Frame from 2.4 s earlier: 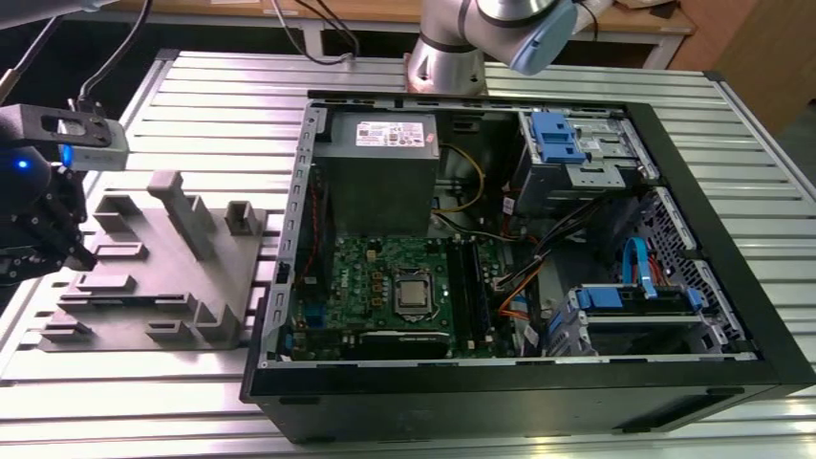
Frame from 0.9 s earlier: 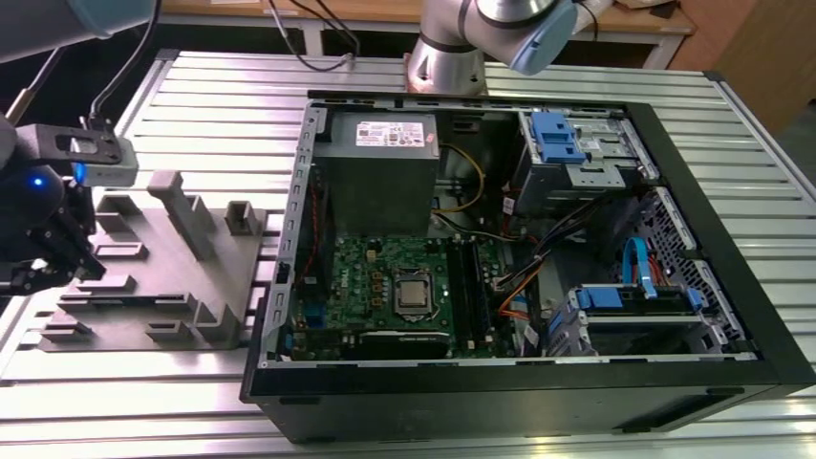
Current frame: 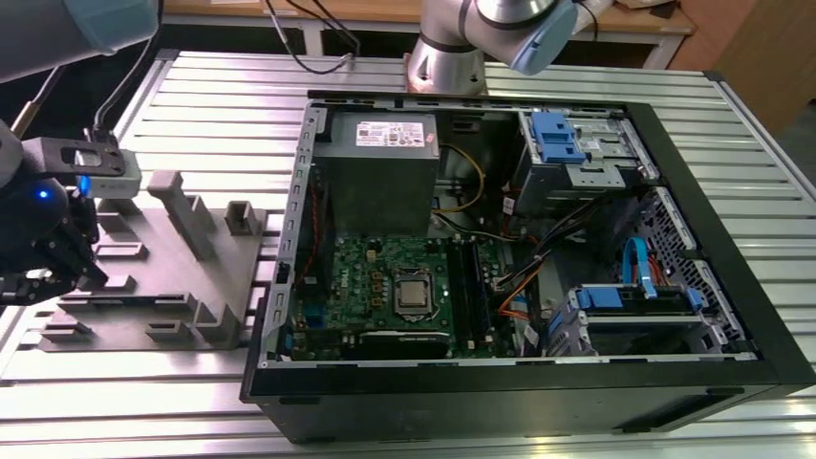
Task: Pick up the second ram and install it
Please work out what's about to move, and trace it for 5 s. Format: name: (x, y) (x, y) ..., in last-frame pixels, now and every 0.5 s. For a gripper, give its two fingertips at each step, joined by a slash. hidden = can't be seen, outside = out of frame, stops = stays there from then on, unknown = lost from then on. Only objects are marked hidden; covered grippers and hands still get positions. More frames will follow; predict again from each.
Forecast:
gripper: (101, 299)/(101, 299) (104, 303)/(104, 303) (106, 304)/(106, 304) (108, 306)/(108, 306) (109, 307)/(109, 307) (111, 307)/(111, 307) (113, 308)/(113, 308) (113, 308)/(113, 308) (115, 303)/(111, 314) (117, 299)/(109, 319) (118, 301)/(111, 321)

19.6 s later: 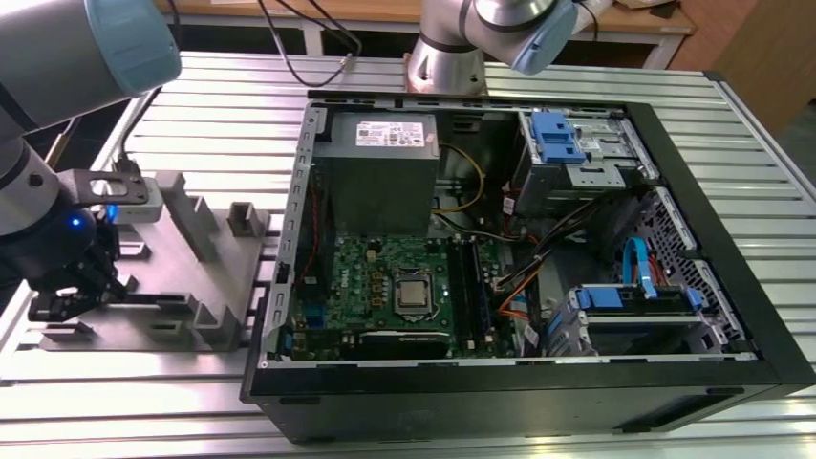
RAM stick: (125, 300) (125, 299) (125, 298) (121, 296) (118, 293) (115, 289) (112, 285) (108, 281) (105, 277) (101, 273) (96, 268)
gripper: (122, 311)/(122, 311) (121, 310)/(121, 310) (121, 310)/(121, 310) (119, 308)/(119, 308) (115, 305)/(115, 305) (111, 301)/(111, 301) (107, 298)/(107, 298) (102, 294)/(102, 294) (98, 290)/(98, 290) (94, 286)/(94, 286) (88, 281)/(88, 281)

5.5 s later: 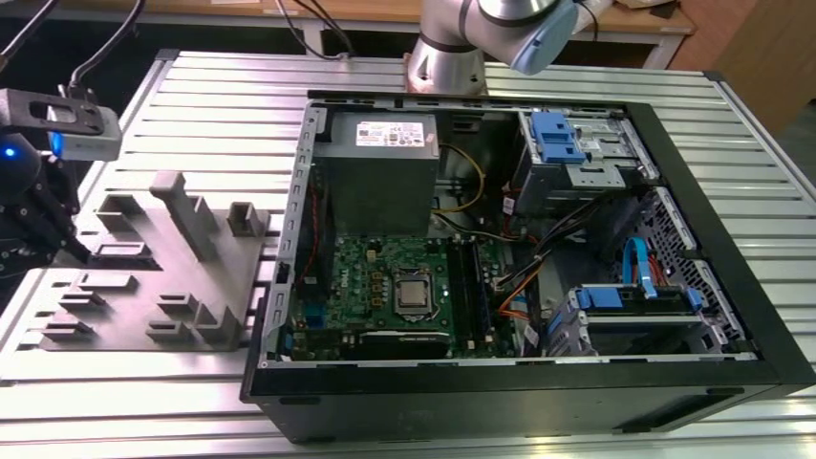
RAM stick: (90, 263) (85, 256) (79, 249) (73, 242) (68, 236) (61, 229) (55, 222) (45, 212) (37, 203) (29, 195) (22, 186)
gripper: (82, 276)/(82, 276) (77, 270)/(77, 270) (70, 263)/(70, 263) (63, 257)/(63, 257) (57, 250)/(57, 250) (51, 244)/(51, 244) (44, 238)/(44, 238) (34, 228)/(34, 228) (24, 219)/(24, 219) (15, 209)/(15, 209) (7, 202)/(7, 202)

